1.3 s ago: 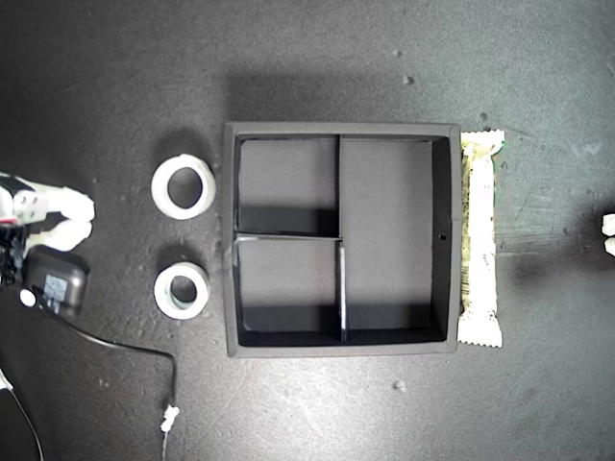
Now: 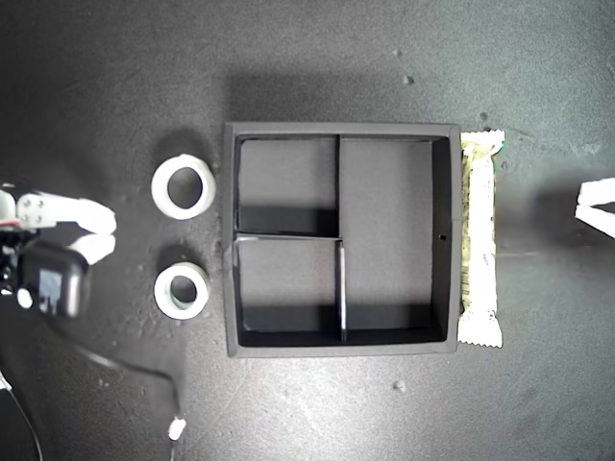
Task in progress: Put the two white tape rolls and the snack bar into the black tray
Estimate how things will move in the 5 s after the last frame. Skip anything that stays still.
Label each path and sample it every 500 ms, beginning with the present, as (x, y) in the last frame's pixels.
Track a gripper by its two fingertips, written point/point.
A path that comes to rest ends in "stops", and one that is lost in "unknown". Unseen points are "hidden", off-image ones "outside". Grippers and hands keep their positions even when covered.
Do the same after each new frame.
white tape roll: (184, 186) (184, 186) (184, 186) (184, 186) (184, 186) (186, 186) (197, 185) (208, 184) (231, 182) (251, 187) (271, 193)
yellow-green wrapped snack bar: (480, 238) (480, 238) (480, 238) (480, 238) (480, 238) (482, 238) (491, 236) (501, 234) (501, 243) (462, 245) (423, 248)
left gripper: (114, 226)/(114, 240) (145, 207)/(137, 242) (164, 186)/(150, 236) (170, 176)/(144, 229) (183, 178)/(144, 233) (192, 185)/(153, 236) (205, 189)/(174, 229) (219, 192)/(195, 223) (242, 193)/(221, 219) (260, 192)/(233, 226) (278, 192)/(245, 234)
right gripper: (578, 200)/(577, 211) (581, 191)/(579, 200) (583, 184)/(580, 193) outside (519, 245)/(576, 259) (515, 239)/(568, 254) (500, 234)/(548, 249) (485, 229)/(528, 243) (474, 235)/(516, 248) (454, 233)/(509, 249) (434, 230)/(501, 251)

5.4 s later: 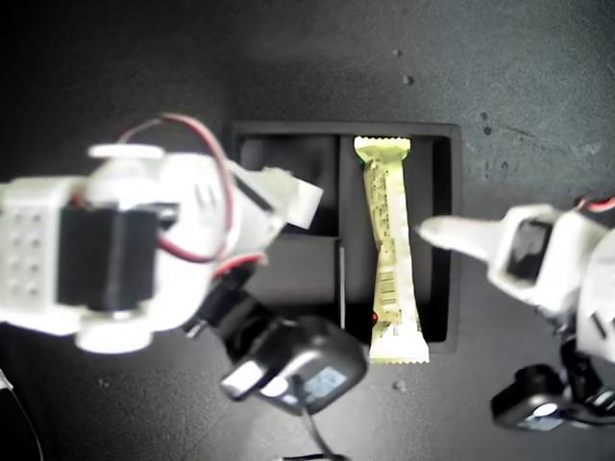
smaller white tape roll: hidden (182, 290) (182, 290) (178, 290) (169, 288) (213, 285) (293, 308) stops
left gripper: (293, 191)/(255, 239) (184, 265)/(153, 316) (190, 289)/(166, 332) (188, 294)/(169, 330) (177, 292)/(168, 315) (219, 292)/(210, 314) (295, 313)/(283, 339) (243, 285)/(225, 322) (97, 207)/(93, 225) (92, 205)/(91, 221) (91, 205)/(91, 220)
right gripper: (418, 229)/(495, 252) (584, 173)/(613, 210) (583, 215)/(611, 253) (577, 221)/(606, 259) (573, 229)/(603, 265) (569, 228)/(578, 252) (574, 225)/(574, 238) (579, 214)/(578, 226) (592, 196)/(591, 208) (606, 196)/(605, 208) (606, 203)/(605, 214)

